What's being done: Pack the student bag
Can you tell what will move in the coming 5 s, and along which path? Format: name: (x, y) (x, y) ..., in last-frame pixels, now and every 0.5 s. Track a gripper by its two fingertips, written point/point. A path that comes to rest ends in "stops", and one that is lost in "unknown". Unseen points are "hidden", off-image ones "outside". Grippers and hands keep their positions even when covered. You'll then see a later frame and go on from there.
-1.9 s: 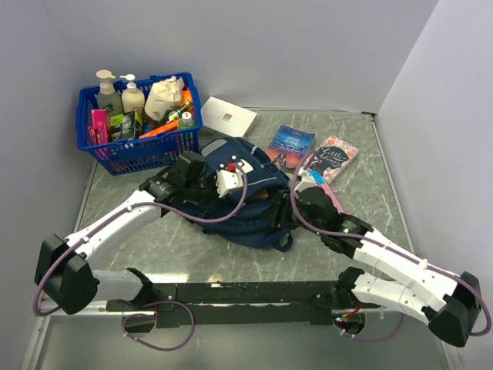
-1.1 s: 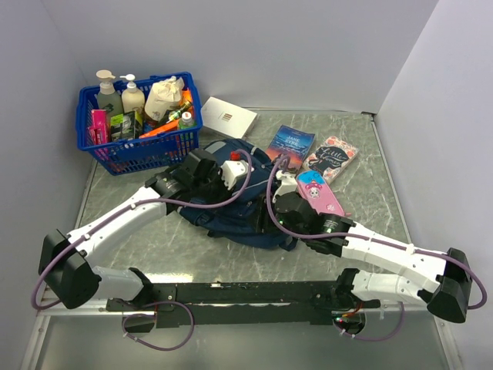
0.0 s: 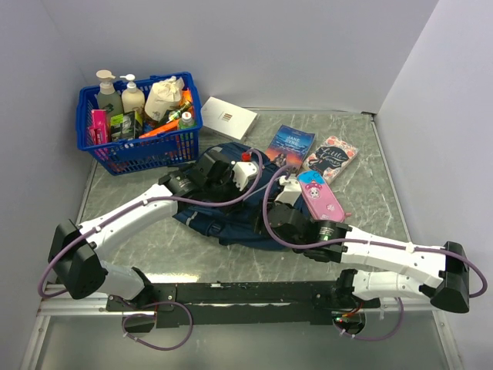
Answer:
navy blue backpack: (234, 198) (234, 198) (233, 198) (233, 200) (230, 203) (224, 208) (219, 210) (214, 211) (213, 212) stops
robot's left gripper: (241, 205)/(242, 207) (241, 207)/(242, 208) (239, 209)/(240, 210) (233, 213)/(234, 215) (226, 219)/(226, 221) (205, 232)/(205, 240) (226, 201)/(235, 222) (233, 207)/(246, 227) (241, 210)/(252, 229) (241, 212)/(248, 224) (245, 221)/(245, 221)
robot's right gripper: (250, 216)/(263, 216) (253, 215)/(260, 215) (259, 216)/(259, 216) (261, 214)/(261, 214) (270, 211)/(270, 211) (271, 210)/(271, 210) (263, 219)/(263, 219) (259, 219)/(259, 219) stops

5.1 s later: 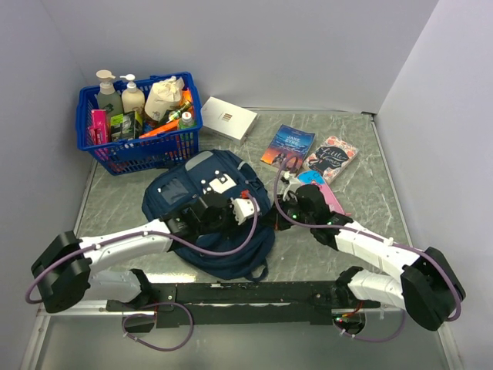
navy blue backpack: (210, 214) (208, 217) (199, 223) (203, 225) (212, 225) (213, 225) (213, 226) (213, 227) (213, 226) (215, 219) (218, 213)
robot's left gripper: (244, 222)/(244, 222) (235, 234)/(235, 234) (218, 242)/(218, 242) (214, 256)/(214, 256) (222, 249)/(222, 249) (219, 250)/(219, 250) (218, 251)/(218, 251) (217, 250)/(217, 250) (218, 249)/(218, 249) (225, 237)/(225, 237) (226, 224)/(226, 224)
robot's right gripper: (261, 220)/(261, 220) (260, 217)/(260, 217) (245, 221)/(245, 221) (254, 194)/(261, 193) (261, 211)/(267, 210) (260, 212)/(266, 208) (257, 216)/(262, 212) (259, 223)/(263, 219) (261, 221)/(261, 221) (265, 229)/(265, 229) (263, 235)/(263, 235)

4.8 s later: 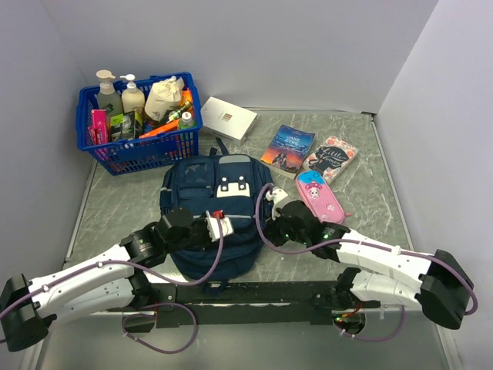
navy blue backpack: (216, 214) (220, 211) (222, 211) (221, 209) (219, 210) (213, 221) (217, 227) (217, 227) (203, 230) (204, 226) (205, 222)
robot's left gripper: (224, 227)/(224, 227) (232, 221)/(232, 221) (234, 222)/(234, 222) (234, 223)/(234, 223) (232, 208)/(232, 208) (245, 224)/(245, 224) (254, 220)/(254, 220) (254, 221)/(254, 221) (213, 244)/(213, 244) (220, 240)/(220, 240) (226, 234)/(226, 234)
robot's right gripper: (263, 233)/(263, 233) (266, 236)/(266, 236) (266, 232)/(266, 232) (262, 232)/(262, 232) (252, 219)/(252, 219) (259, 214)/(259, 214) (269, 213)/(269, 213) (264, 220)/(264, 220) (258, 226)/(266, 219) (246, 244)/(253, 233) (247, 240)/(255, 232)

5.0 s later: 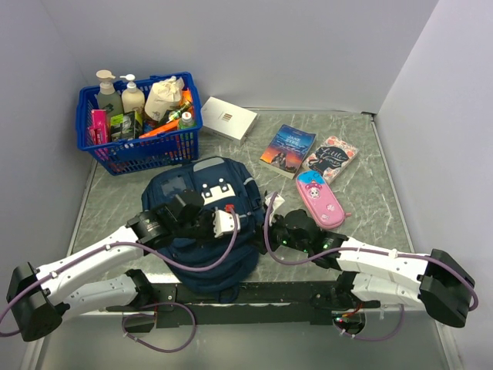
navy blue backpack: (205, 222) (203, 217) (210, 217) (213, 215) (221, 210) (229, 203) (227, 203) (227, 205) (225, 210) stops
pink cartoon pencil case: (320, 199) (320, 199) (320, 199) (320, 199) (320, 199) (320, 199) (320, 199) (320, 199) (320, 199) (320, 199) (307, 202)
robot's left gripper: (226, 234)/(226, 234) (227, 227)/(227, 227) (233, 223)/(233, 223) (236, 222)/(236, 222) (245, 211)/(245, 211) (257, 192)/(257, 192) (257, 188)/(257, 188) (249, 185)/(249, 185) (242, 197)/(242, 197) stops
robot's right gripper: (247, 240)/(255, 232) (248, 232)/(253, 229) (261, 224)/(261, 224) (263, 232)/(263, 232) (260, 234)/(260, 234) (242, 239)/(242, 239) (225, 237)/(225, 237) (252, 205)/(272, 194) (326, 188)/(345, 201) (332, 187)/(347, 204) (309, 189)/(322, 203)

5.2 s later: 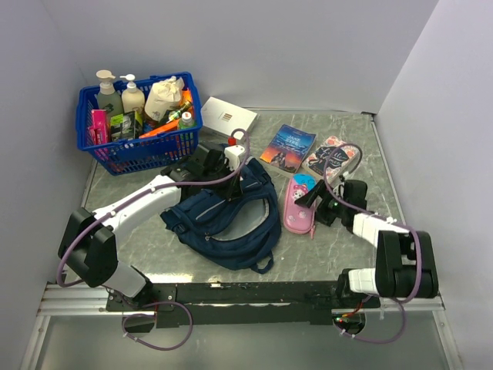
navy blue backpack: (224, 210) (223, 210) (223, 210) (222, 210) (221, 210) (223, 206) (224, 206) (223, 206) (224, 206) (225, 205) (230, 202)
pink cartoon pencil case: (300, 203) (288, 198) (282, 191) (284, 189) (281, 206) (273, 222) (252, 212) (237, 209) (240, 209) (241, 209) hidden
robot's left gripper: (241, 194)/(241, 194) (242, 195)/(242, 195) (242, 195)/(242, 195) (241, 195)/(241, 195) (240, 191)/(240, 191) (243, 185)/(243, 185) (247, 189)/(247, 189) (245, 184)/(245, 184) (247, 187)/(247, 187) (247, 187)/(247, 187) (252, 189)/(252, 189)
robot's right gripper: (297, 201)/(310, 214) (286, 200)/(297, 210) (279, 196)/(284, 201) (287, 187)/(293, 190) (284, 213)/(289, 217) (279, 226)/(283, 232) (256, 208)/(261, 213) (237, 194)/(252, 199) (255, 196)/(255, 196) (254, 213)/(254, 213) (247, 210)/(257, 206)

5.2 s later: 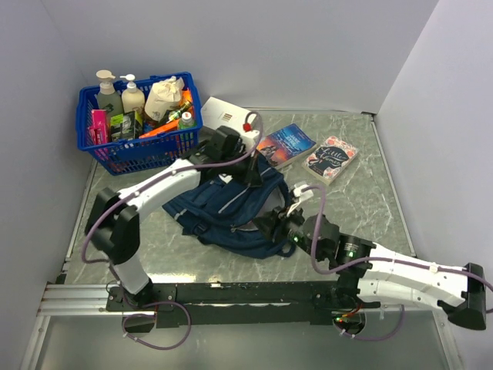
navy blue backpack: (231, 200) (237, 196) (243, 191) stops
blue Jane Eyre book: (284, 146) (287, 142) (290, 137) stops
robot's left gripper: (263, 184)/(263, 184) (280, 174)/(280, 174) (280, 176)/(280, 176) (279, 176)/(279, 176) (263, 171)/(275, 177) (238, 193)/(243, 201) (242, 211)/(245, 221) (242, 213)/(245, 226) (239, 207)/(242, 218) (237, 210)/(237, 210) (236, 210)/(236, 210)
robot's right gripper: (252, 219)/(262, 214) (249, 242)/(265, 231) (253, 231)/(272, 222) (255, 227)/(267, 221) (261, 223)/(261, 223) (262, 226)/(262, 226) (264, 227)/(264, 227) (264, 229)/(264, 229) (263, 225)/(263, 225) (264, 225)/(268, 223) (260, 223)/(268, 220)

